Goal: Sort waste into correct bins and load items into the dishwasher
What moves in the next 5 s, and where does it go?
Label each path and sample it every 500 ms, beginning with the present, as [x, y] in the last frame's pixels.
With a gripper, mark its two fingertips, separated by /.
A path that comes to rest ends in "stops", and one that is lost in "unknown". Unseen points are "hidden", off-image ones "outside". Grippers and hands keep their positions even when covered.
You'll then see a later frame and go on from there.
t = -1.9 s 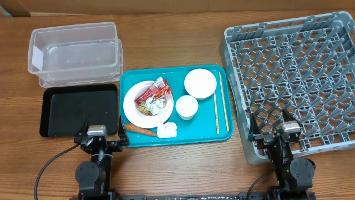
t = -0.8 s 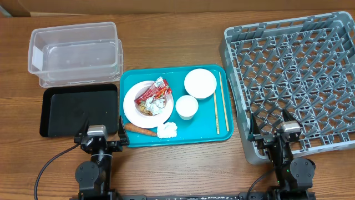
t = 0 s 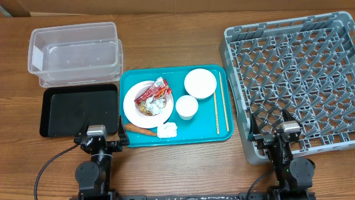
red snack wrapper: [154, 92] [154, 92] [154, 92] [154, 92] [154, 92] [154, 92] [154, 87] [146, 63] [142, 45] [143, 40] [143, 40]
crumpled white napkin: [155, 105] [155, 105] [155, 105] [155, 105] [155, 105] [155, 105] [151, 100] [116, 60] [99, 53] [102, 63] [102, 63]
robot's left gripper: [90, 119]/[120, 117] [86, 115]/[117, 112] [84, 96]/[116, 92] [88, 86]/[119, 81] [132, 94]/[158, 95] [144, 106]/[157, 105] [150, 107]/[150, 107] [96, 47]/[97, 47] [79, 48]/[98, 42] [109, 11]/[138, 6] [149, 30]/[174, 22]
robot's right gripper: [252, 115]/[282, 110] [265, 113]/[296, 115] [269, 105]/[301, 109] [266, 94]/[298, 98] [265, 94]/[297, 98] stops

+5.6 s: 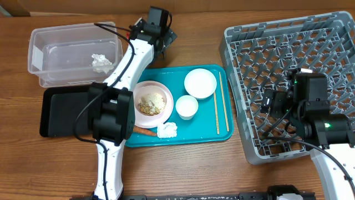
red snack wrapper: [143, 40] hidden hidden hidden hidden hidden [141, 33] hidden hidden [81, 59] [80, 59]
robot's left gripper: [151, 55]/[167, 36] [146, 54]/[159, 34] [151, 46]/[151, 46] [145, 48]/[154, 39] [147, 59]/[157, 44] [148, 55]/[156, 42] [150, 54]/[154, 48] [150, 51]/[150, 51] [128, 39]/[128, 39] [79, 51]/[84, 48] [99, 67]/[113, 60]

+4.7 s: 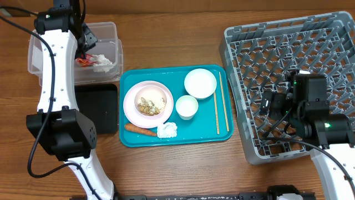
crumpled white napkin: [167, 130] [167, 130] [167, 130] [167, 130] [168, 130] [168, 131] [140, 98] [113, 66] [90, 41] hidden hidden
robot's left gripper: [78, 53]/[87, 47] [113, 76]/[128, 72] [134, 97]/[150, 97] [137, 119]/[162, 125] [150, 124]/[170, 131] [160, 127]/[167, 130] [162, 129]/[163, 129] [143, 78]/[143, 78] [80, 48]/[82, 47] [91, 55]/[104, 50] [161, 84]/[174, 85]

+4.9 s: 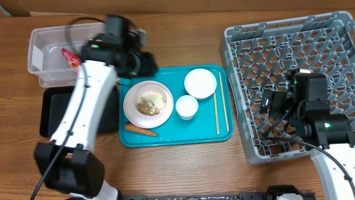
white cup: [187, 107] [187, 107] [189, 108] [197, 53] [207, 53] [217, 58] [221, 60] [220, 59] [221, 59] [253, 67] [312, 84]
robot's left gripper: [148, 74]/[162, 73] [174, 102]/[184, 105] [179, 106]/[179, 106] [185, 49]/[185, 49] [195, 50]/[195, 50] [210, 59]/[210, 59] [210, 60]/[210, 60] [210, 60]/[210, 60] [209, 61]/[211, 60] [165, 54]/[180, 46] [117, 63]/[142, 54]
robot's right gripper: [263, 98]/[295, 102] [263, 98]/[295, 102] [266, 98]/[298, 102] [239, 69]/[266, 62] [218, 83]/[228, 57] [218, 81]/[228, 53] [219, 75]/[228, 49] [220, 74]/[226, 53] [220, 73]/[226, 53] [233, 63]/[247, 56] [323, 61]/[340, 71]

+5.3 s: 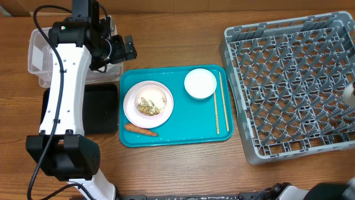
white cup: [352, 94] [347, 106] [342, 110] [340, 113] [341, 113] [342, 113] [342, 113] [342, 113] hidden [342, 113] [342, 113]
white bowl: [200, 84] [200, 84] [200, 84] [200, 84] [200, 84] [200, 84] [219, 61] [242, 32] hidden hidden [341, 48]
robot's left gripper: [110, 62]/[136, 54] [114, 62]/[140, 55] [114, 63]/[141, 56] [121, 61]/[148, 56] [134, 64]/[162, 64] [109, 71]/[138, 65] stops
robot's right gripper: outside [350, 102]/outside [346, 99]/outside [336, 90]/[351, 110] [247, 59]/[268, 61] [204, 81]/[224, 80] [213, 90]/[216, 90] [245, 43]/[246, 43] outside outside [335, 54]/[339, 54]

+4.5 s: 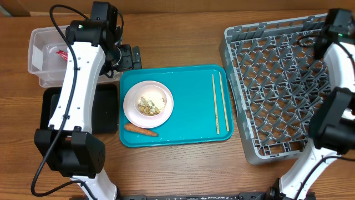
white bowl: hidden [341, 48] [322, 51] hidden [320, 52] stops
wooden chopstick: [215, 104] [215, 104] [215, 104] [215, 104] [215, 104] [215, 104] [215, 104] [215, 104] [215, 104] [213, 108] [238, 77]
robot's right gripper: outside [335, 54]/[339, 54] [307, 56]/[335, 61] [235, 55]/[262, 55] [203, 101]/[223, 98] [207, 116]/[223, 114] [210, 113]/[225, 111] [205, 114]/[219, 111] [209, 114]/[220, 111] [215, 116]/[216, 115] [235, 79]/[236, 79]

